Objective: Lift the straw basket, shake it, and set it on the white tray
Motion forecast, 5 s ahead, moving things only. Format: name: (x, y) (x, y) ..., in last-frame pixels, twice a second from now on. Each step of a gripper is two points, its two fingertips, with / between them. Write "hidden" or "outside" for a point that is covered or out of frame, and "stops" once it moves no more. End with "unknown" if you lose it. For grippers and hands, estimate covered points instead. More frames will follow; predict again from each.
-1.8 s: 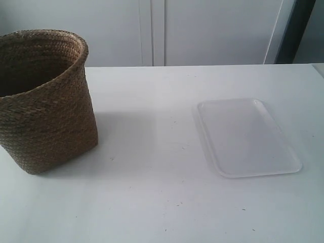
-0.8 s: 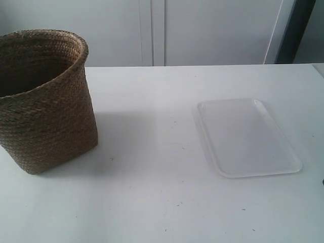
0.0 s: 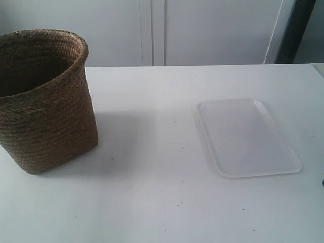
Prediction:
woven straw basket: (42, 99) (41, 100) (40, 100) (39, 100) (40, 100) (41, 101) (45, 100) (49, 101) (63, 101) (94, 99) (125, 97)
left gripper: outside outside outside outside outside outside (5, 54)/(0, 57) (8, 54)/(2, 59) (16, 58)/(7, 65) (33, 67)/(19, 78) (50, 75)/(31, 91)
right gripper: outside outside outside outside outside outside (151, 58)/(154, 52) (105, 62)/(114, 62) (101, 63)/(115, 68) (154, 63)/(171, 71) (207, 62)/(228, 75)

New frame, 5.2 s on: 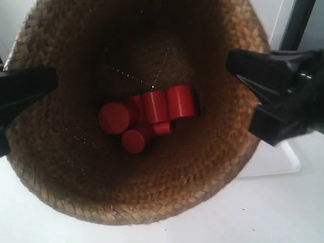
woven straw basket: (138, 96) (146, 84) (136, 76) (133, 84) (129, 125) (129, 151) (144, 126) (167, 74) (214, 67) (241, 61) (248, 67)
left gripper: (57, 78)/(35, 96) (54, 65)/(30, 85) (28, 54)/(8, 74) (19, 38)/(4, 58) (44, 89)/(25, 107) (64, 123)/(44, 139) (81, 94)/(61, 108) (96, 30)/(78, 43) (143, 45)/(127, 48) (174, 40)/(160, 42) (183, 48)/(169, 47)
right gripper: (228, 62)/(251, 76) (243, 47)/(266, 61) (242, 32)/(267, 48) (242, 34)/(267, 50) (220, 96)/(246, 108) (209, 131)/(235, 141) (221, 94)/(245, 103) (241, 21)/(264, 30) (287, 47)/(304, 53) (314, 20)/(320, 26) (317, 22)/(323, 31)

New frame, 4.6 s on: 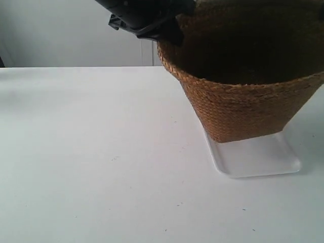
woven straw basket: (247, 60) (249, 69) (251, 79) (256, 82) stops
left gripper: (180, 39)/(167, 41) (183, 50)/(169, 49) (187, 60)/(172, 58) (185, 52)/(156, 51) (171, 21)/(137, 15) outside (69, 45)/(42, 48) (8, 112)/(2, 101) outside outside outside
right gripper: (319, 14)/(323, 20) (317, 23)/(323, 34) (314, 33)/(322, 48) (318, 26)/(323, 34) outside outside outside outside outside outside outside

